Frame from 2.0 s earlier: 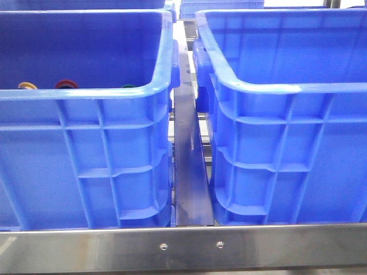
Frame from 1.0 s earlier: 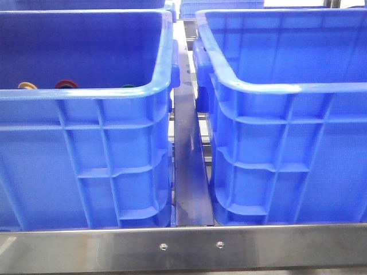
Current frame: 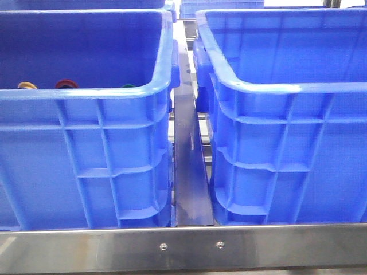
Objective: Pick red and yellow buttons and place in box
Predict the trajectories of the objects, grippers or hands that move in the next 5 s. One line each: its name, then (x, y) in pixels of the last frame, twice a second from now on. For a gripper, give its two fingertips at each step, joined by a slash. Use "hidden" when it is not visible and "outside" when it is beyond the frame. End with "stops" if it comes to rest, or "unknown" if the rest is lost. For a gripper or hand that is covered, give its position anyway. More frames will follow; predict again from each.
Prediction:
red mushroom push button: (65, 89) (65, 89) (65, 89) (65, 89) (65, 89) (65, 89) (65, 89) (60, 79) (53, 64) hidden hidden
left gripper: outside outside (11, 69)/(77, 60) (18, 78)/(81, 71) (29, 95)/(88, 90) (36, 104)/(92, 101) (39, 106)/(87, 104) (42, 98)/(73, 96) (39, 79)/(64, 78) outside outside

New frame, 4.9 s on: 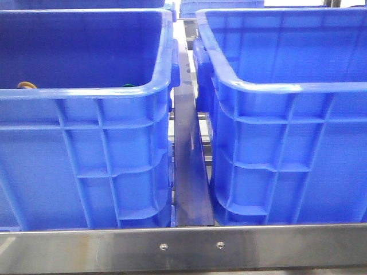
red mushroom push button: hidden hidden hidden hidden hidden hidden hidden hidden (343, 8) (323, 48) (302, 77)
right gripper: outside outside outside outside outside outside outside outside outside (302, 57)/(317, 60) (290, 69)/(305, 71)

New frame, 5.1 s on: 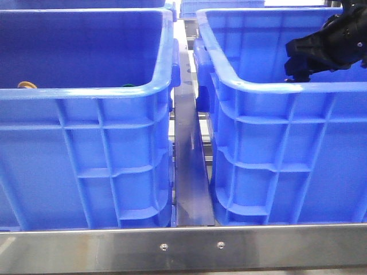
left gripper: outside outside outside outside outside outside outside outside (0, 74)/(26, 79) (0, 103)/(28, 105) (0, 110)/(22, 112)
right gripper: (286, 73)/(300, 75) (283, 77)/(304, 79) (278, 61)/(313, 61) outside outside outside outside outside outside outside outside

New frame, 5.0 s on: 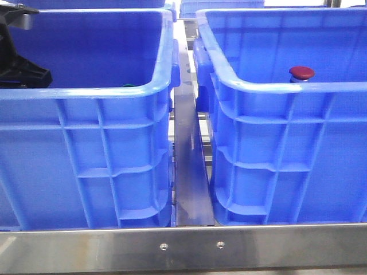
left gripper: (0, 110)/(22, 112) (0, 86)/(13, 88) outside outside outside outside outside outside outside outside outside

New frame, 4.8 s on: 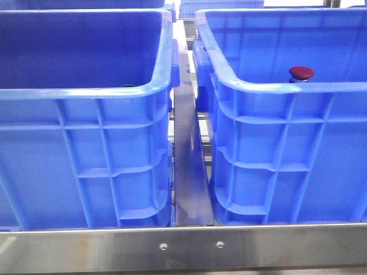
yellow mushroom push button: hidden hidden (364, 69) (356, 76) (356, 79) (357, 77) stops
right gripper: outside outside (360, 57)/(366, 60) (341, 69)/(356, 70) (334, 77)/(361, 77) (335, 67)/(366, 67) outside outside outside outside outside

